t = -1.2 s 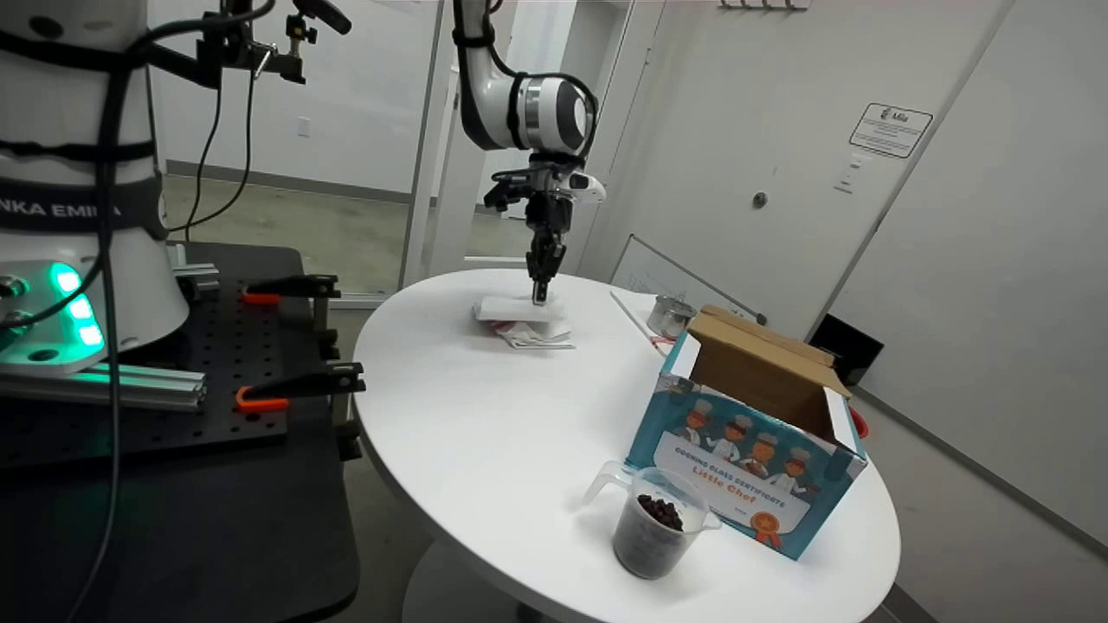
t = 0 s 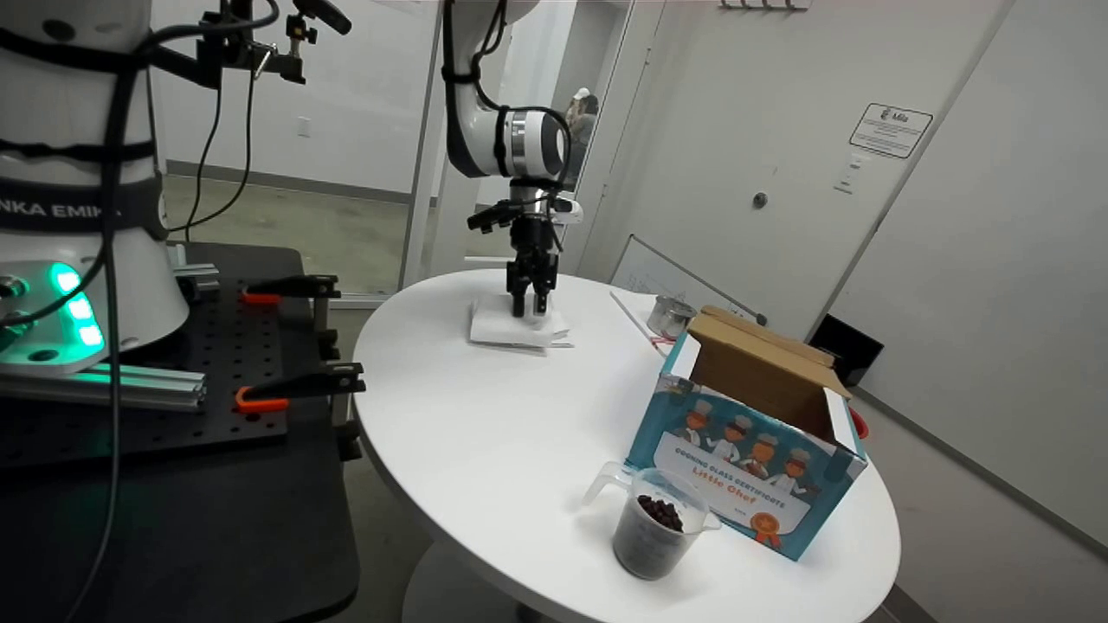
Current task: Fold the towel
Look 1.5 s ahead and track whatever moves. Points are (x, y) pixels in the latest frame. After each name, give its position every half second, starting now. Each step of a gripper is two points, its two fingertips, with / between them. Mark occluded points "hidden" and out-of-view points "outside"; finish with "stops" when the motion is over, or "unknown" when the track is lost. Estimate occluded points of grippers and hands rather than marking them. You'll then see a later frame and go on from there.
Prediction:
gripper: (541, 315)/(522, 315) (547, 310)/(528, 301) (552, 324)/(530, 308) (576, 350)/(544, 329)

